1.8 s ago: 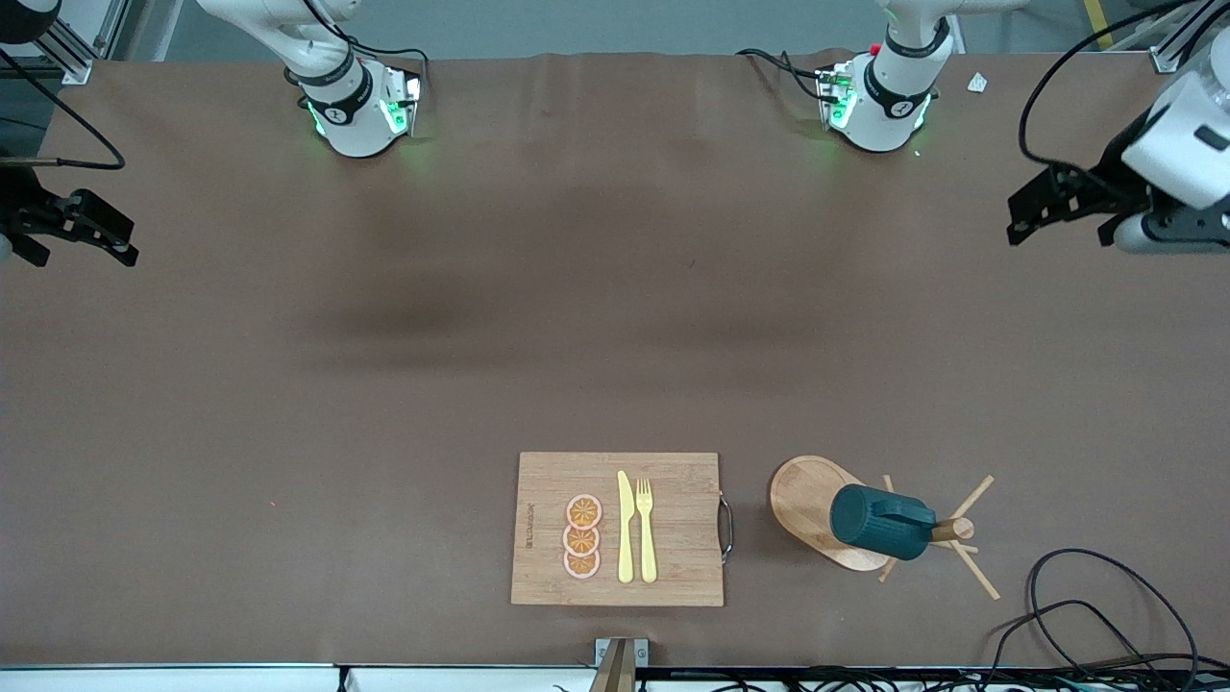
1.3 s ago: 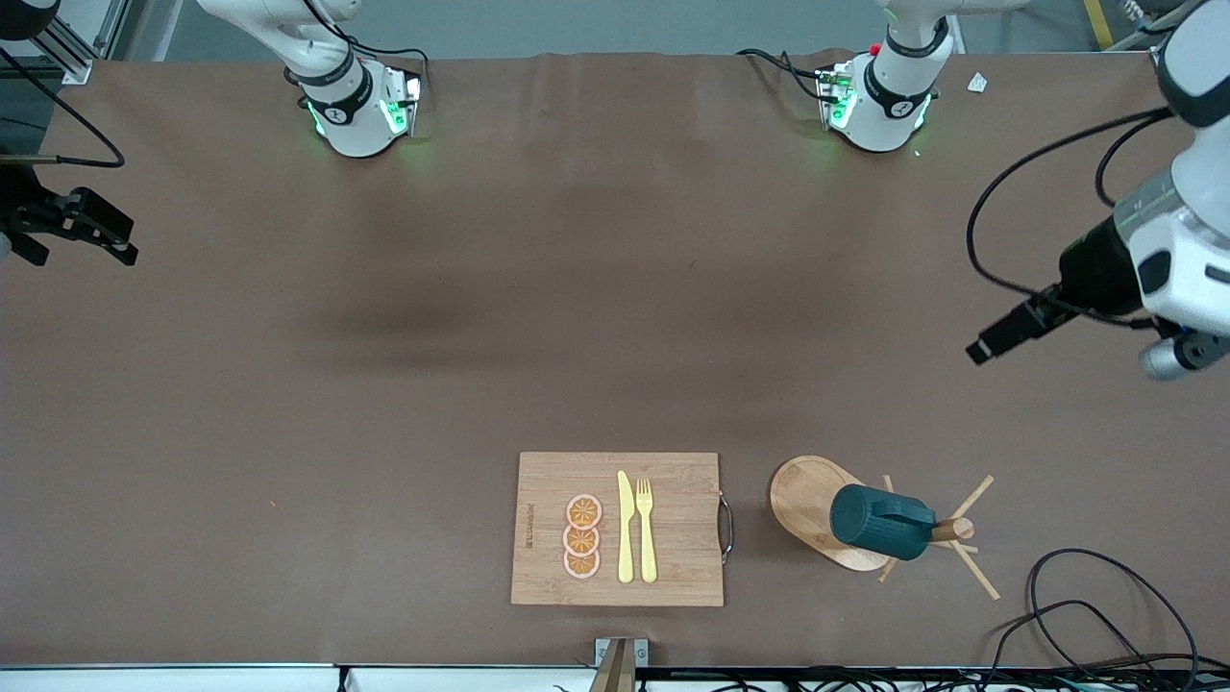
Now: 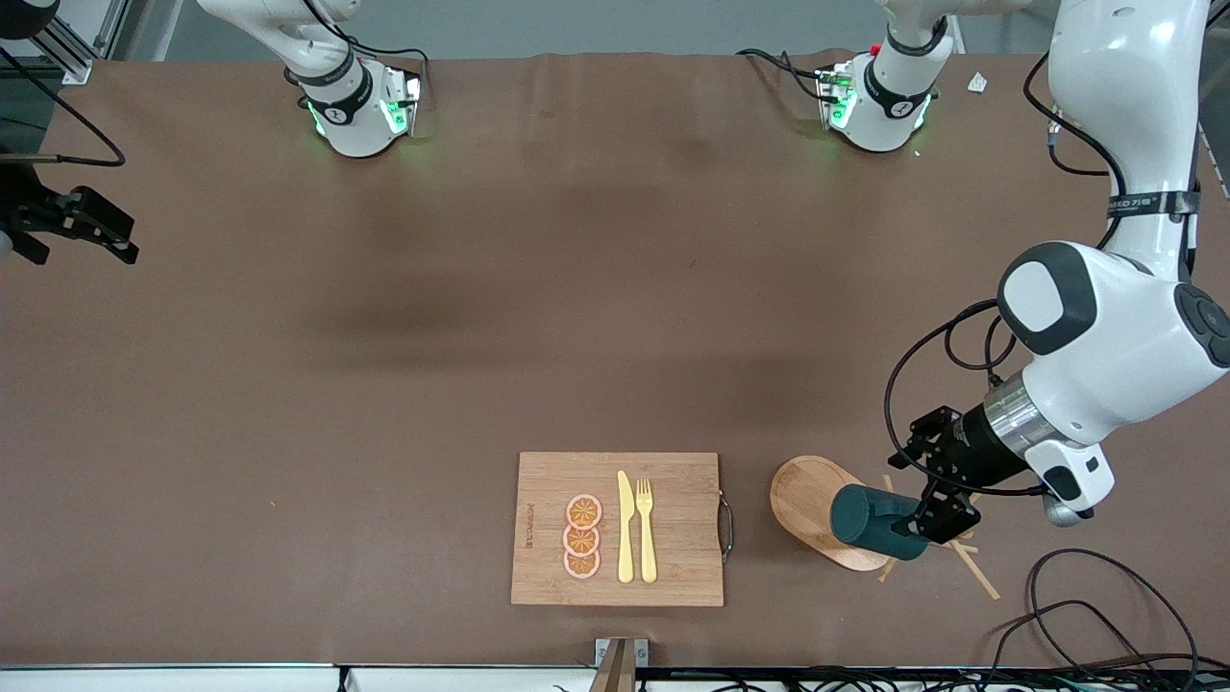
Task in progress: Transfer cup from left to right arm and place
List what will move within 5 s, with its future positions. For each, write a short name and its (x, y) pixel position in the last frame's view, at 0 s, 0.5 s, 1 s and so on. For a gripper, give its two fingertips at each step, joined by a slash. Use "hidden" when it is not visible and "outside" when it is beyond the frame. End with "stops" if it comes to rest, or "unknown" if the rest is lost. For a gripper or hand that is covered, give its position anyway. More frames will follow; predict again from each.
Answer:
dark teal mug: (882, 523) (878, 527) (876, 532) (873, 535) (866, 536) (818, 504) (757, 464) (644, 396) (594, 349) (581, 333) (576, 333)
robot's left gripper: (900, 529)/(895, 467) (907, 559)/(892, 496) (895, 566)/(878, 504) (884, 566)/(868, 505) (874, 566)/(860, 514) (849, 561)/(838, 508) (738, 479)/(755, 434) (605, 392)/(647, 365) (561, 348)/(604, 331) (557, 337)/(600, 324) (558, 342)/(600, 334)

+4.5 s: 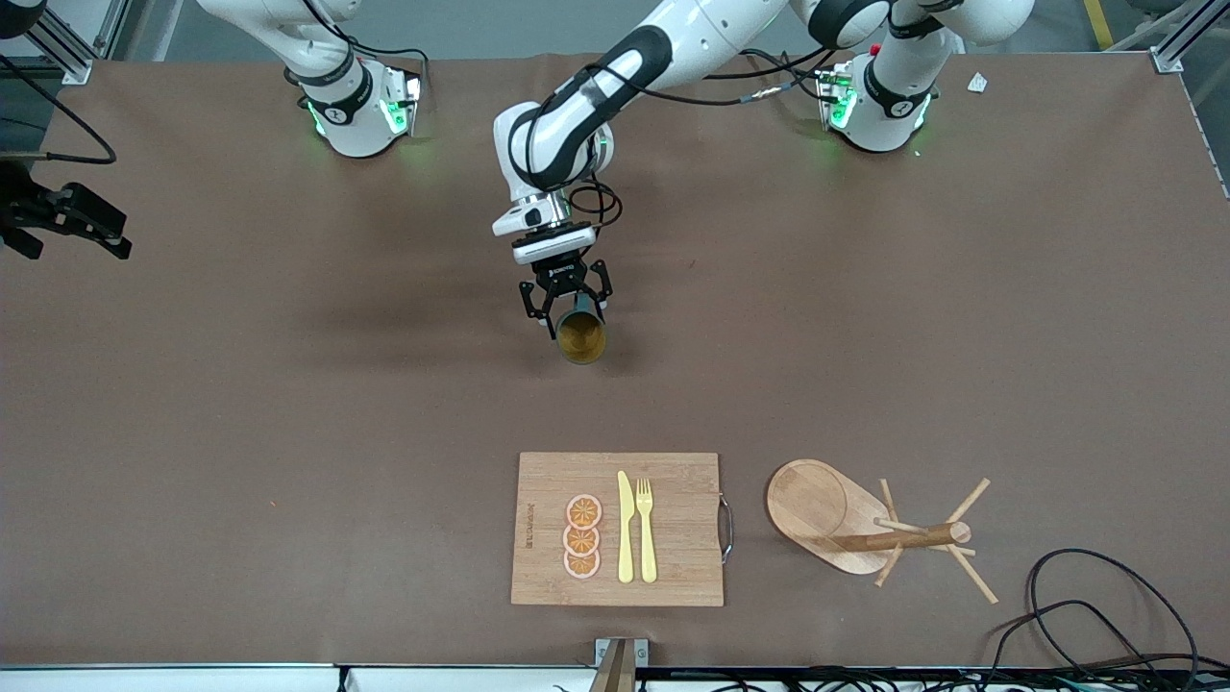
robot's left gripper: (557, 337)/(600, 325) (558, 342)/(600, 334) (553, 337)/(598, 329) (547, 316)/(595, 305) (530, 252)/(578, 235) (539, 207)/(595, 182) (667, 259)/(735, 228) (771, 287)/(846, 264) (907, 259)/(992, 251) (987, 230)/(1078, 235) (997, 210)/(1086, 215)
robot's right gripper: (42, 252)/(125, 252) (42, 252)/(125, 252) (43, 252)/(125, 252) (42, 252)/(125, 252) (46, 251)/(129, 250) (86, 249)/(162, 246) (179, 269)/(248, 269) (324, 290)/(385, 298) (404, 315)/(460, 325) (467, 311)/(520, 320) (493, 313)/(545, 324)

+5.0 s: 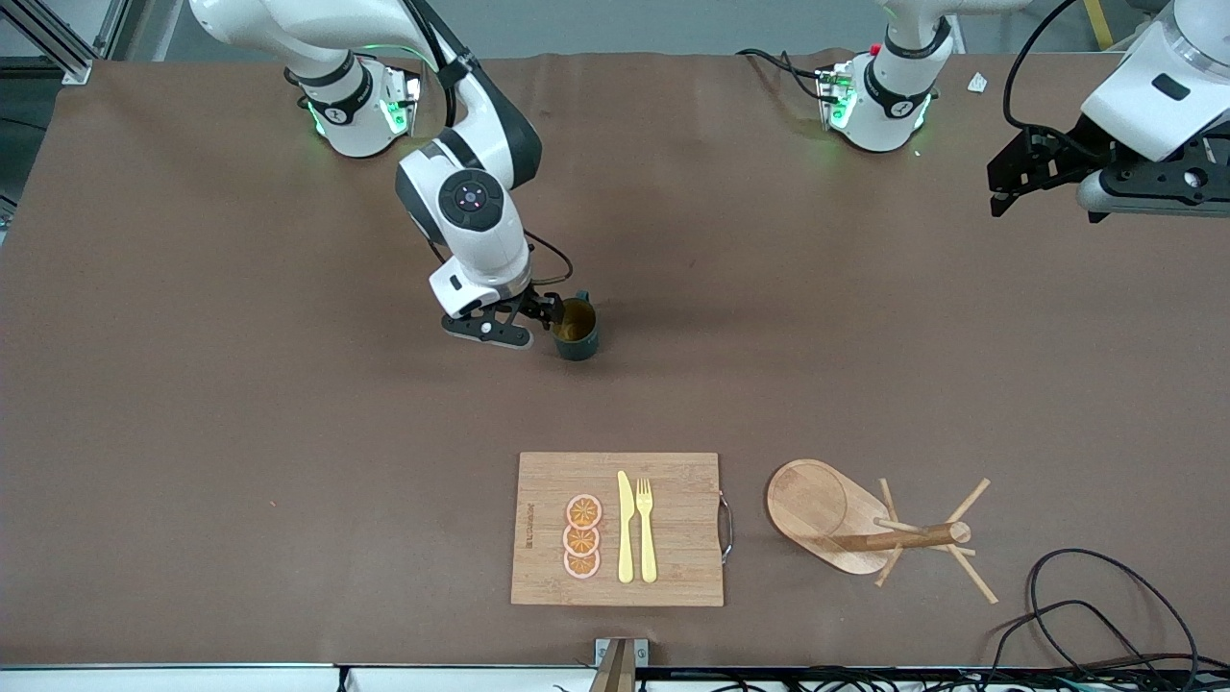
dark teal mug: (575, 327) (575, 327) (575, 327) (575, 327) (575, 327) (575, 327) (574, 329) (560, 334) (475, 336) (396, 335) (357, 341)
robot's left gripper: (997, 210)/(1086, 215) (1023, 216)/(1111, 219) (1035, 222)/(1122, 223) (1029, 221)/(1115, 223) stops
robot's right gripper: (493, 313)/(545, 324) (507, 317)/(558, 325) (519, 309)/(569, 316) (529, 315)/(564, 320) (538, 320)/(558, 323) (543, 321)/(555, 323) (551, 323)/(553, 324) (535, 328)/(538, 329) (443, 336)/(446, 336) (365, 340)/(367, 339) (316, 354)/(319, 353)

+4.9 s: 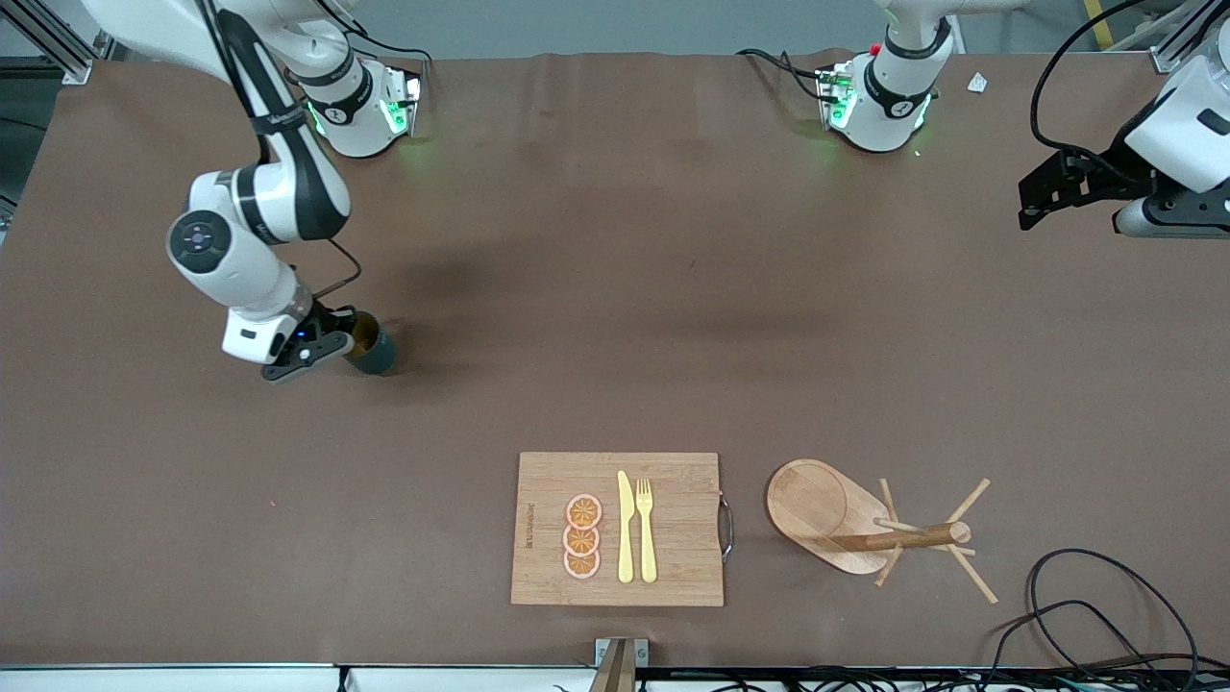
dark teal mug: (365, 342) (334, 339) (304, 336) (287, 338) (281, 340) stops
robot's right gripper: (333, 351)/(336, 350) (294, 355)/(296, 353) (281, 351)/(282, 348) (269, 354)/(270, 352) (267, 358)/(268, 356) (264, 362)/(267, 352) (259, 381)/(272, 337) (226, 389)/(242, 336) (177, 364)/(212, 312) (145, 276)/(206, 245) (131, 226)/(200, 209)

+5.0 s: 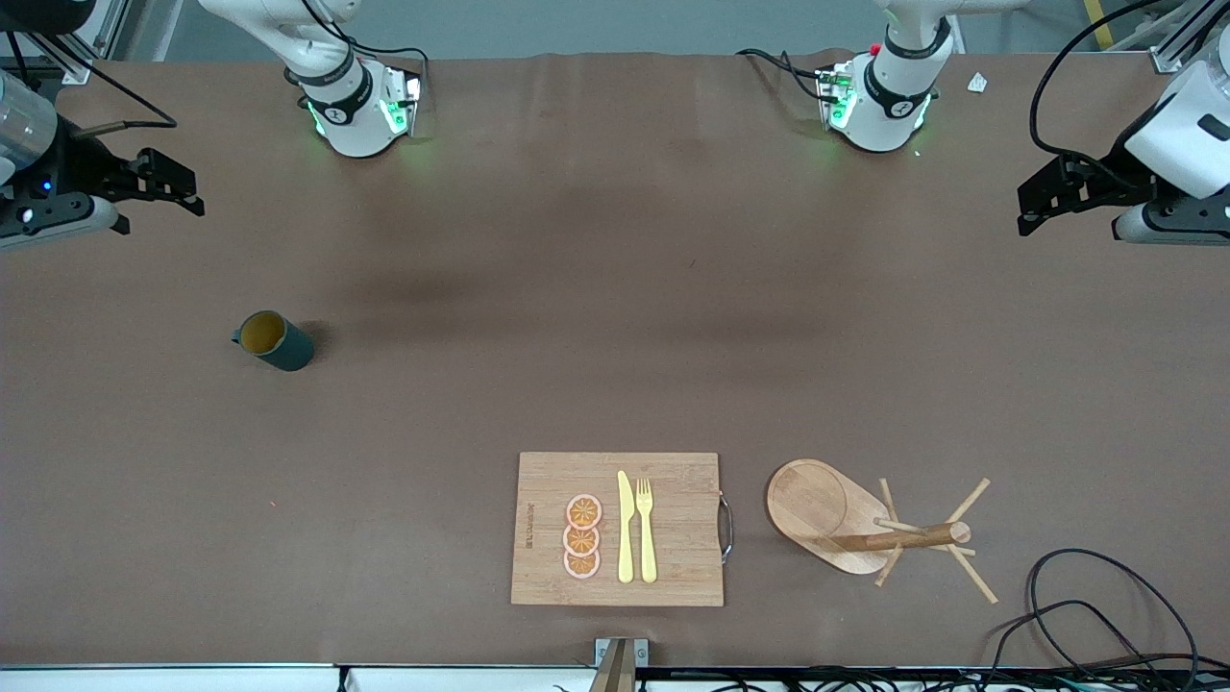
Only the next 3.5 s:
robot's right gripper: (131, 226)/(200, 209) (123, 202)/(195, 206) (56, 205)/(130, 217) (47, 222)/(121, 233) (65, 228)/(141, 237) (77, 240)/(153, 247) (56, 275)/(135, 281) unknown

